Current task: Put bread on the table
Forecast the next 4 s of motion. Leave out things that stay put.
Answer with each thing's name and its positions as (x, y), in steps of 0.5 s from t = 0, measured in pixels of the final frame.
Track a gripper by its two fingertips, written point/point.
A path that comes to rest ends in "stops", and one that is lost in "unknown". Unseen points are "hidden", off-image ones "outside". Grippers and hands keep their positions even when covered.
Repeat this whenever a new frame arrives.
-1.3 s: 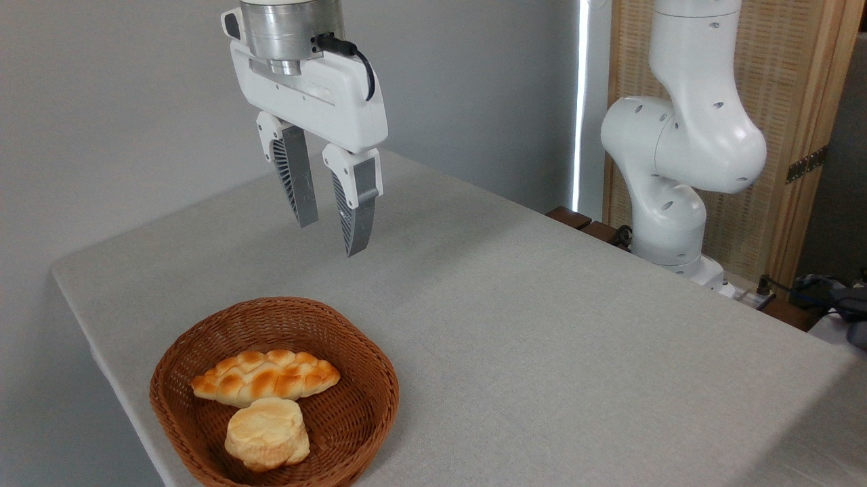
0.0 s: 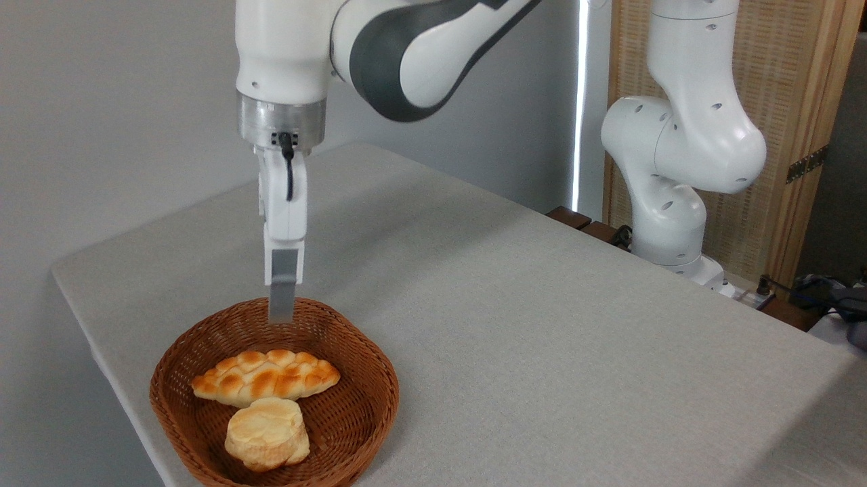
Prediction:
long braided bread: (266, 376) (265, 376) (264, 375) (274, 364) (329, 312) (383, 259) (414, 269) (438, 294) (463, 320)
robot gripper: (282, 287)/(280, 322) (275, 316)/(272, 348) (268, 345)/(264, 374) (273, 357)/(270, 384) (326, 304)/(333, 328) (380, 251)/(396, 272) (363, 230)/(391, 253) (330, 216)/(368, 242) (297, 203)/(345, 232)

